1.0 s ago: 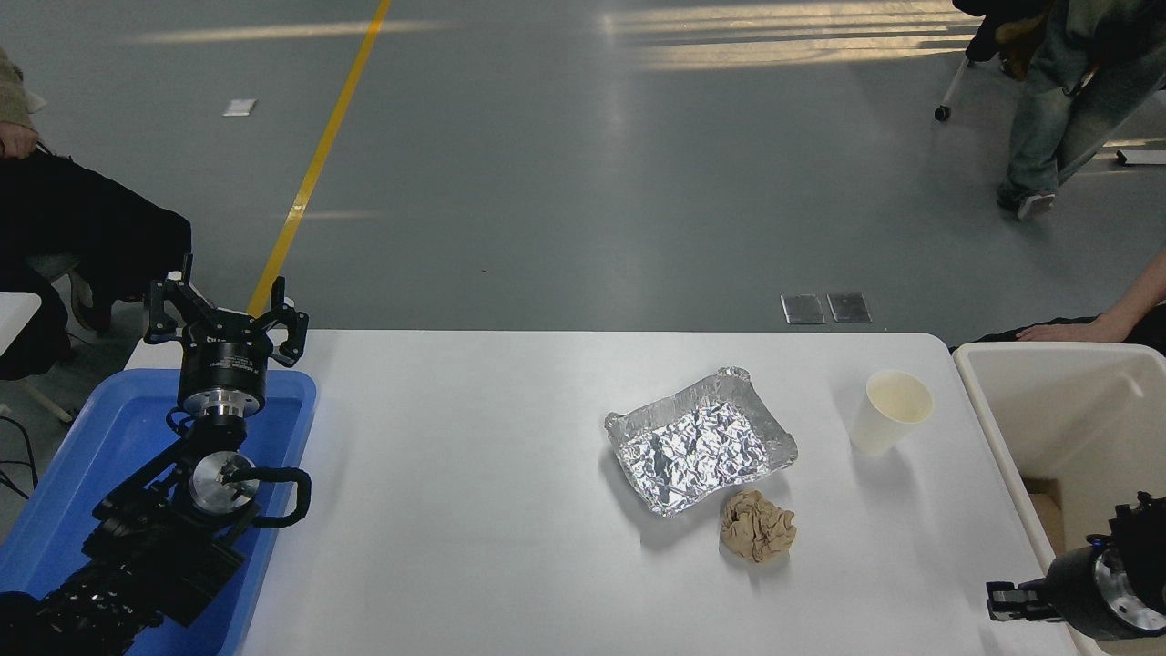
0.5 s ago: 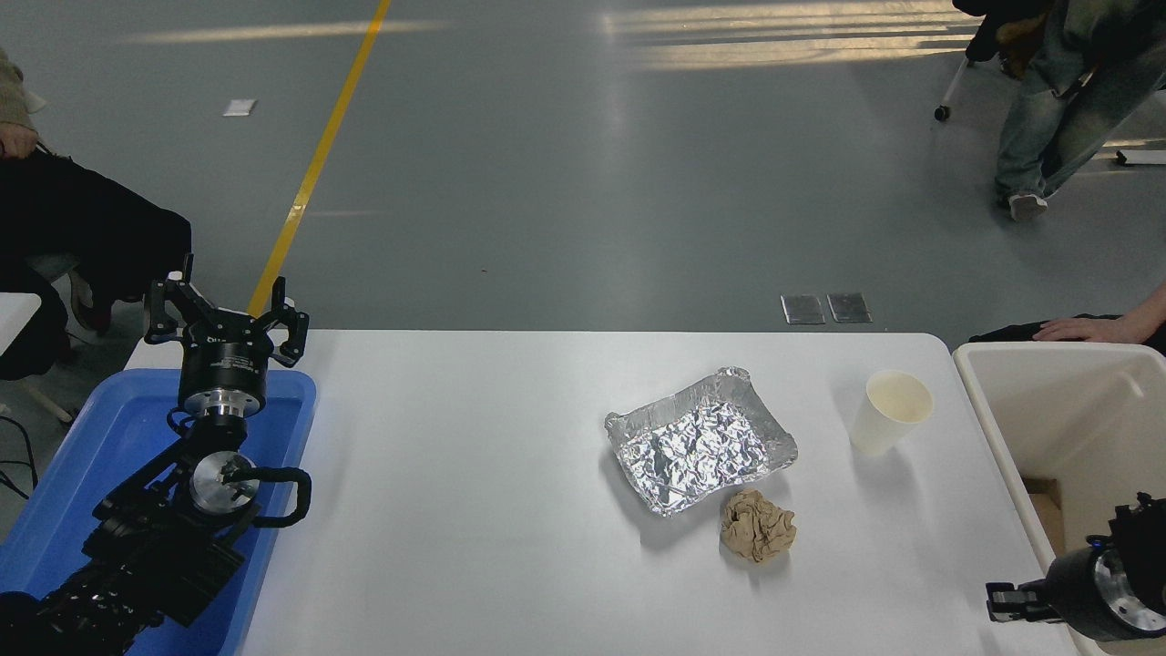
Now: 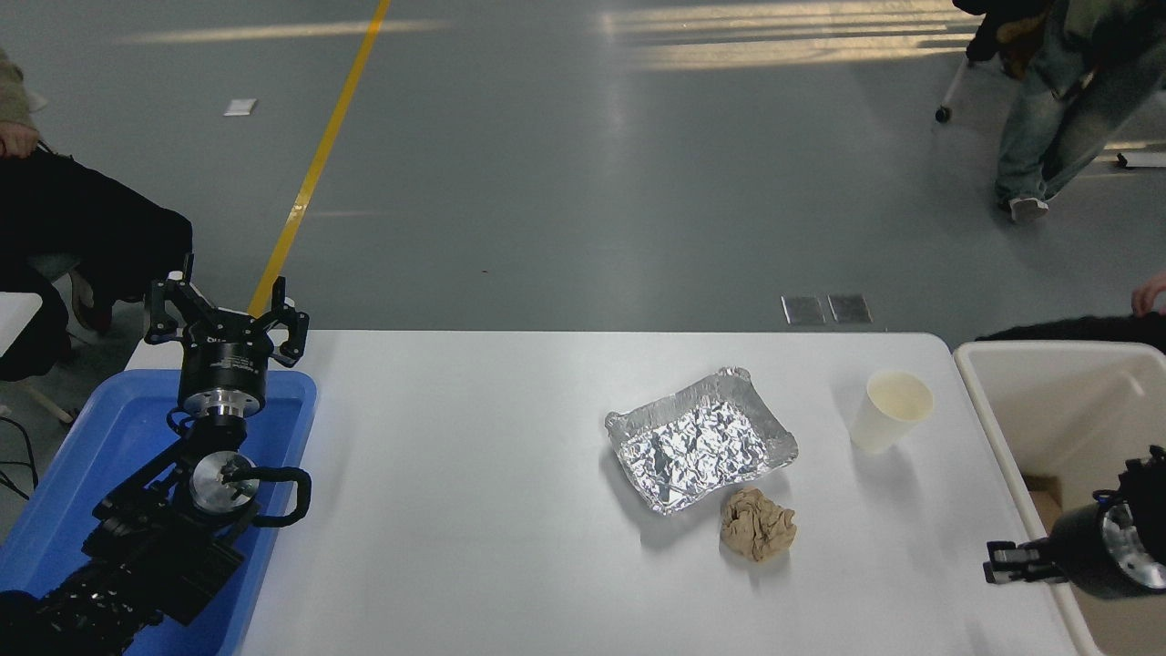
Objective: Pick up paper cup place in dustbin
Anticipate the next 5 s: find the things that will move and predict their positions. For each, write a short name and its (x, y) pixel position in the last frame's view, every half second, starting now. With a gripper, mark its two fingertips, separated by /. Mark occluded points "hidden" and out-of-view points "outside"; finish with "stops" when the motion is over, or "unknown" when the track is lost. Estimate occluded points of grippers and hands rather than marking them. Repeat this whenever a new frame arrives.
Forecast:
white paper cup: (891, 412) (891, 412) (891, 412) (891, 412) (891, 412) (891, 412) (891, 412) (886, 412) (876, 414) (901, 368) (992, 222)
robot's right gripper: (994, 573)/(994, 573) (981, 411)/(1061, 419) (947, 355)/(1042, 346) (910, 408)/(1014, 394) (903, 366)/(995, 353) (888, 345)/(965, 344) (898, 368)/(972, 375) (905, 403)/(925, 405) (909, 407)/(909, 407) (940, 353)/(940, 353) (1054, 186)/(1054, 186)

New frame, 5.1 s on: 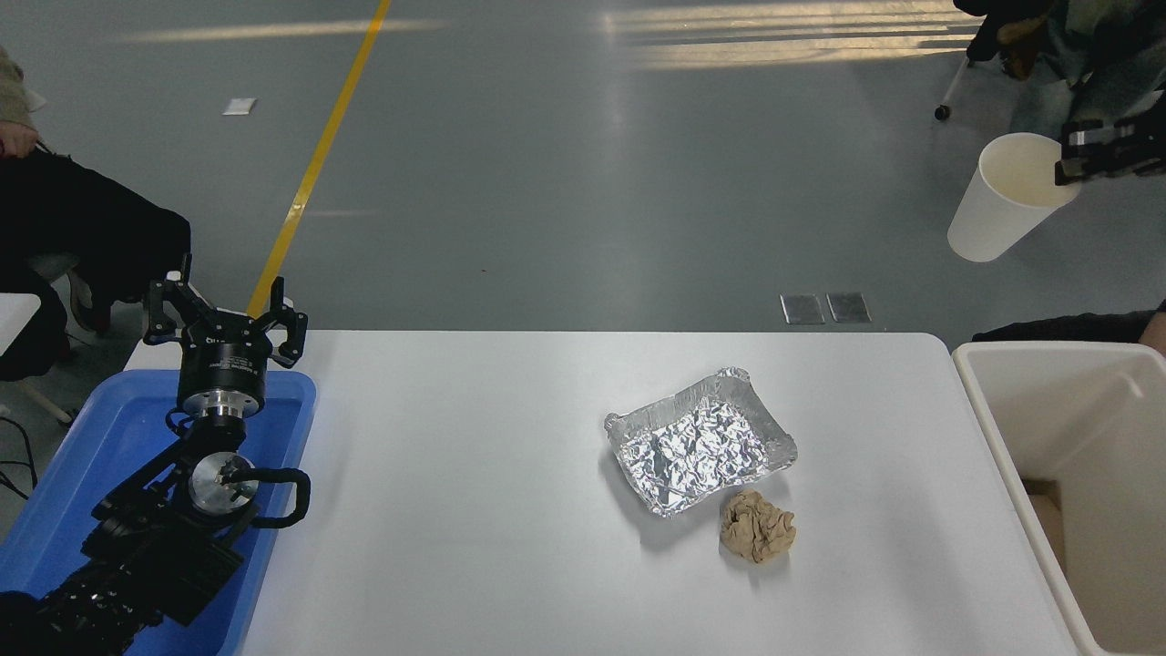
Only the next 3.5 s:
white paper cup: (1008, 197) hidden hidden hidden (1117, 488) (1049, 550) hidden hidden
robot's right gripper: (1066, 173)/(1066, 173) outside outside outside outside (1127, 459)/outside (1022, 311)/(1111, 332) (817, 350)/(909, 358)

